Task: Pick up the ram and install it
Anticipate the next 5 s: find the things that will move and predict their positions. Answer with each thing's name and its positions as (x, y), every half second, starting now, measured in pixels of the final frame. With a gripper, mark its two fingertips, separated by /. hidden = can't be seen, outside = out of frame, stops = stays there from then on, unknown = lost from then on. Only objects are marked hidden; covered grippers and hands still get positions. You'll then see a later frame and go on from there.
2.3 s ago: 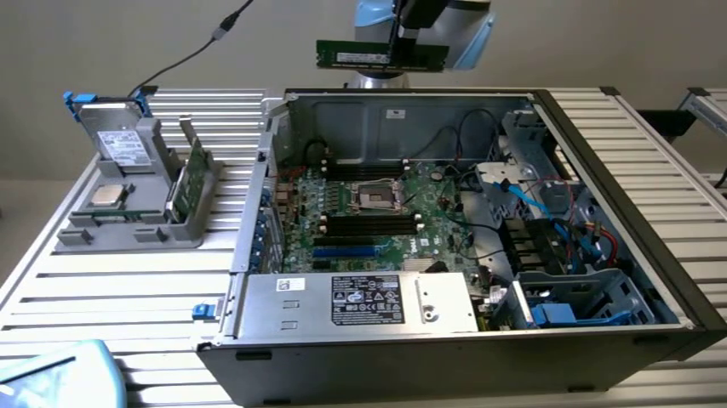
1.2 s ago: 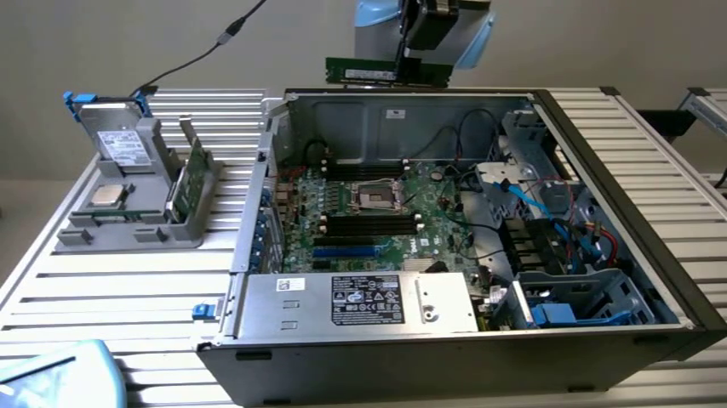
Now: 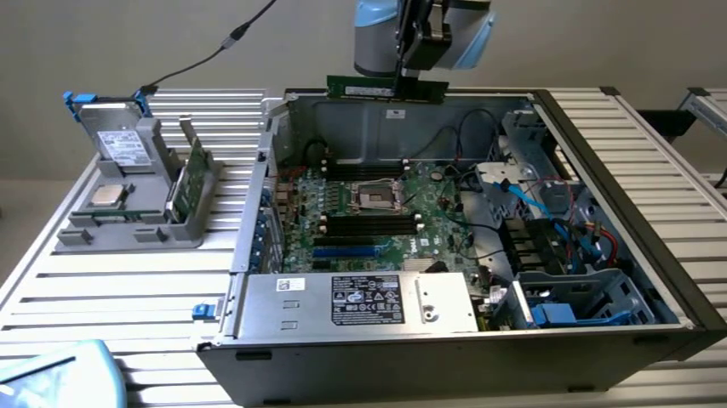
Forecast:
green RAM stick: (387, 91) (387, 97) (386, 103) (387, 110) (388, 114) (389, 116) (388, 116) (387, 117) (387, 118) (382, 124) (378, 130)
gripper: (402, 90)/(403, 92) (401, 96)/(402, 98) (401, 103)/(401, 105) (400, 109)/(401, 111) (403, 113)/(403, 115) (403, 114)/(403, 116) (402, 115)/(403, 117) (402, 115)/(403, 118) (401, 116)/(402, 118) (393, 122)/(393, 124) (387, 128)/(387, 130)

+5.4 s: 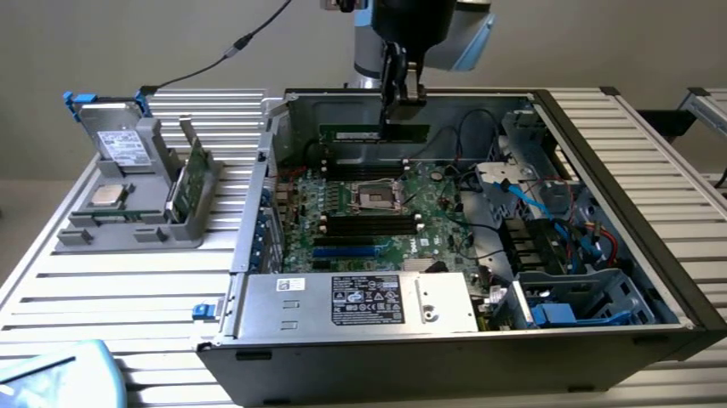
green RAM stick: (374, 135) (380, 141) (385, 146) (382, 151) (379, 156) (379, 162) (378, 167) (377, 172) (377, 177) (376, 182) (376, 186)
gripper: (388, 133)/(389, 135) (393, 138)/(394, 140) (399, 144)/(400, 146) (397, 150)/(397, 152) (393, 155)/(394, 157) (392, 161)/(392, 163) (391, 166)/(392, 168) (391, 171)/(391, 173) (390, 176)/(391, 178) (390, 181)/(390, 183) (389, 185)/(390, 187)

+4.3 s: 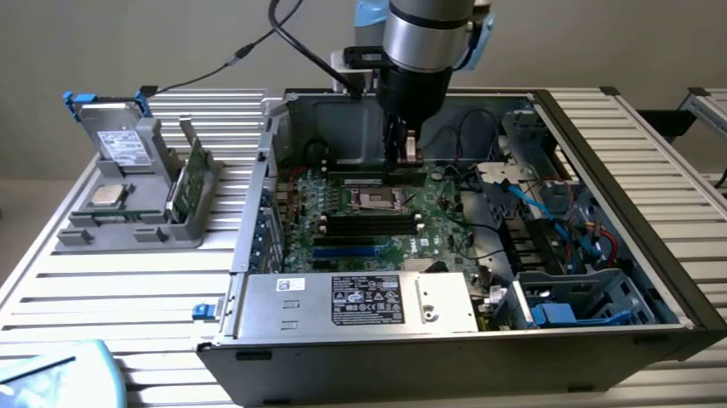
green RAM stick: (376, 180) (376, 184) (376, 189) (374, 194) (373, 199) (372, 204) (371, 208) (371, 212) stops
gripper: (390, 179)/(390, 181) (389, 184)/(390, 186) (389, 188)/(390, 190) (390, 192)/(390, 194) (385, 196)/(385, 198) (384, 201)/(384, 203) (383, 205)/(384, 207) (383, 210)/(383, 212) stops

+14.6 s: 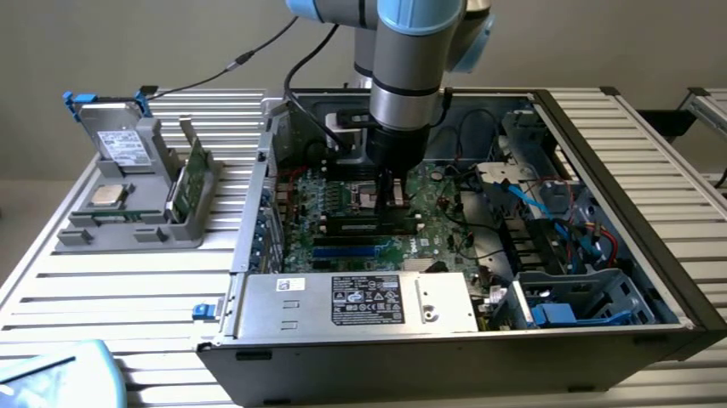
gripper: (382, 216)/(384, 228) (381, 213)/(385, 230) (381, 211)/(385, 228) (382, 209)/(385, 226) (382, 205)/(385, 222) (382, 205)/(385, 222) (382, 205)/(385, 222) (382, 205)/(385, 222) (383, 209)/(384, 219) stops

